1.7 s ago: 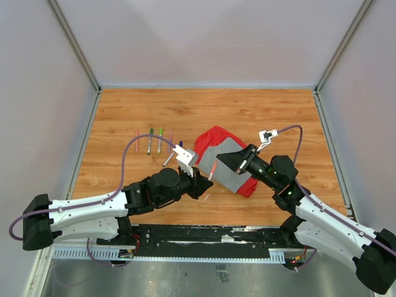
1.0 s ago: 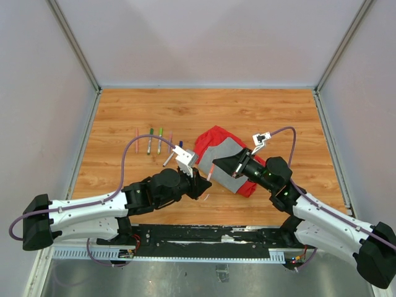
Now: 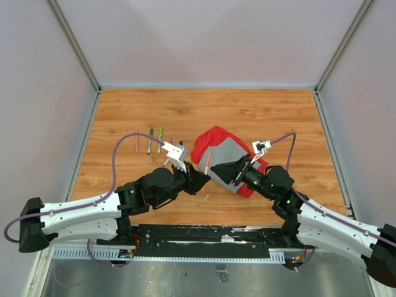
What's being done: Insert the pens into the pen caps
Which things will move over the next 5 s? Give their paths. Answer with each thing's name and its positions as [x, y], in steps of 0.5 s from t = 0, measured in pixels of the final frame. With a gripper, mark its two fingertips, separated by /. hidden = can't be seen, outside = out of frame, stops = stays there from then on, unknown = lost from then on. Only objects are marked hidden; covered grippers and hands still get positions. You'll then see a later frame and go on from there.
orange pen: [206, 171] [206, 172] [206, 175] [206, 176] [204, 183] [203, 187] [203, 187] [204, 186] [206, 177] [209, 170] [210, 170]
robot's left gripper: [208, 175]/[210, 176] [207, 175]/[208, 175] [209, 177]/[210, 178] [209, 178]/[210, 179] [207, 184]/[208, 185] [204, 185]/[206, 186] [202, 188]/[203, 189] [203, 187]/[204, 188] [211, 174]/[212, 175] stops
robot's right gripper: [212, 167]/[215, 165] [217, 148]/[226, 145] [203, 155]/[211, 152] [206, 155]/[207, 155] [206, 163]/[207, 163] [203, 166]/[204, 166] [200, 170]/[201, 170] [201, 168]/[202, 167] [213, 163]/[219, 160] [214, 165]/[221, 162] [209, 165]/[214, 162]

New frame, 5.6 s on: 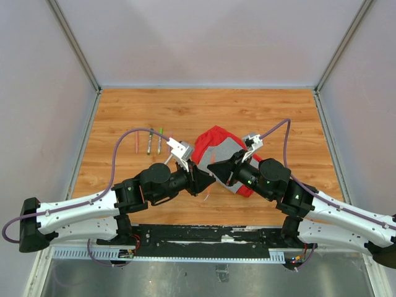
orange pen: [211, 173] [220, 170] [215, 185] [207, 187] [206, 183] [206, 183] [204, 181] [184, 168] [157, 161] [141, 165] [129, 167]
robot's left gripper: [214, 177]/[215, 178] [205, 173]/[213, 178] [191, 158]/[201, 162] [193, 158]/[204, 164] [204, 166]/[215, 175] [211, 172]/[218, 178] [215, 177]/[215, 177] [193, 157]/[193, 157] [154, 149]/[155, 149] [140, 156]/[141, 156] [134, 157]/[135, 157]
robot's right gripper: [209, 164]/[210, 164] [217, 162]/[218, 161] [208, 184]/[208, 183] [198, 191]/[198, 191] [198, 187]/[198, 187] [198, 187]/[198, 187] [199, 187]/[197, 186] [201, 187]/[198, 179] [205, 171]/[214, 159] [170, 180]/[181, 173] [163, 186]/[171, 181]

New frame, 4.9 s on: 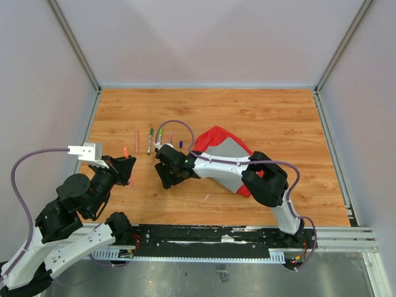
orange pen: [129, 167] [129, 167] [129, 167] [129, 167] [129, 166] [129, 166] [127, 167] [127, 167] [128, 167] [129, 166] [151, 163]
robot's left gripper: [133, 156]/[134, 156] [134, 157]/[135, 157] [133, 156]/[134, 156] [133, 156]/[134, 156] [134, 156]/[135, 156] [134, 156]/[135, 156] [131, 156]/[132, 156] [130, 156]/[131, 156] [131, 156]/[132, 156] [134, 156]/[135, 156] [150, 153]/[151, 153]
robot's right gripper: [164, 186]/[173, 182] [161, 187]/[168, 183] [163, 184]/[164, 183] [186, 187]/[187, 187] [206, 191]/[206, 191] [211, 206]/[211, 205] [219, 214]/[217, 210] [209, 187]/[211, 177] [241, 159]/[253, 158] [244, 158]/[258, 160] [240, 155]/[256, 157]

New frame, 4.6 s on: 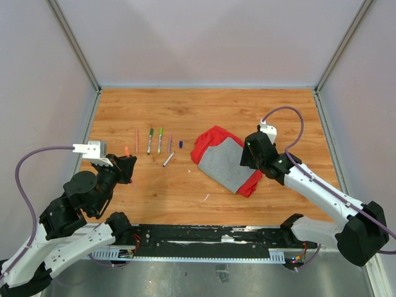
orange pen: [129, 166] [155, 163] [167, 164] [172, 169] [169, 173] [157, 168] [145, 162] [144, 161] [145, 159] [148, 155] [150, 152]
robot's left gripper: [134, 156]/[135, 156] [153, 152]/[154, 152] [176, 149]/[177, 149] [179, 156]/[180, 156] [173, 164]/[174, 164] [166, 163]/[167, 163] [143, 153]/[144, 153] [141, 154]/[142, 154] [144, 153]/[144, 153] [147, 149]/[148, 149] [150, 146]/[150, 145]
robot's right gripper: [244, 158]/[258, 160] [240, 156]/[256, 158] [244, 157]/[261, 159] [268, 163]/[284, 168] [277, 188]/[292, 196] [279, 196]/[293, 207] [287, 178]/[303, 188] [291, 186]/[306, 196] [283, 188]/[297, 199] [281, 181]/[293, 192] [282, 179]/[294, 190]

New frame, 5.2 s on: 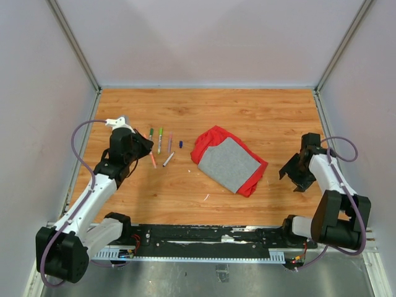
orange pen: [150, 151] [146, 147] [142, 151] [142, 155] [142, 155] [142, 156] [142, 160] [142, 163] [143, 162] [144, 161] [147, 164]
robot's left gripper: [151, 143]/[151, 143] [145, 141]/[146, 140] [140, 146]/[141, 146] [142, 150]/[143, 150] [142, 151]/[143, 150] [142, 151]/[142, 150] [140, 158]/[141, 157] [141, 160]/[142, 160] [142, 158]/[142, 158] [142, 159]/[143, 159] [145, 161]/[146, 161]
robot's right gripper: [282, 179]/[294, 190] [278, 181]/[293, 192] [281, 203]/[300, 216] [275, 207]/[293, 222] [272, 208]/[290, 224] [262, 204]/[280, 219] [277, 204]/[298, 218] [273, 211]/[294, 225] [260, 209]/[280, 224] [262, 206]/[283, 220] [276, 209]/[296, 224]

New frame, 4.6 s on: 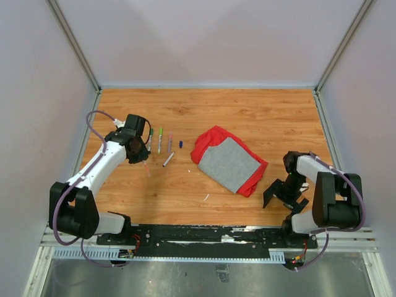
orange pen: [145, 161] [148, 165] [151, 170] [156, 167] [162, 163] [163, 161] [164, 158] [170, 169] [175, 185] [182, 197] [179, 193]
robot's left gripper: [143, 159]/[144, 159] [147, 163]/[148, 162] [152, 172]/[153, 172] [163, 169]/[164, 169] [165, 167]/[165, 166] [166, 167]/[166, 167] [167, 162]/[168, 161] [169, 166]/[170, 165] [177, 188]/[178, 188] [179, 189]/[186, 189] [179, 178]/[190, 179]
robot's right gripper: [266, 208]/[285, 222] [280, 207]/[299, 223] [283, 206]/[302, 221] [285, 191]/[305, 205] [285, 196]/[303, 212] [281, 199]/[296, 218] [288, 193]/[304, 212] [272, 179]/[292, 192] [266, 170]/[285, 183] [265, 172]/[285, 183] [267, 174]/[287, 186]

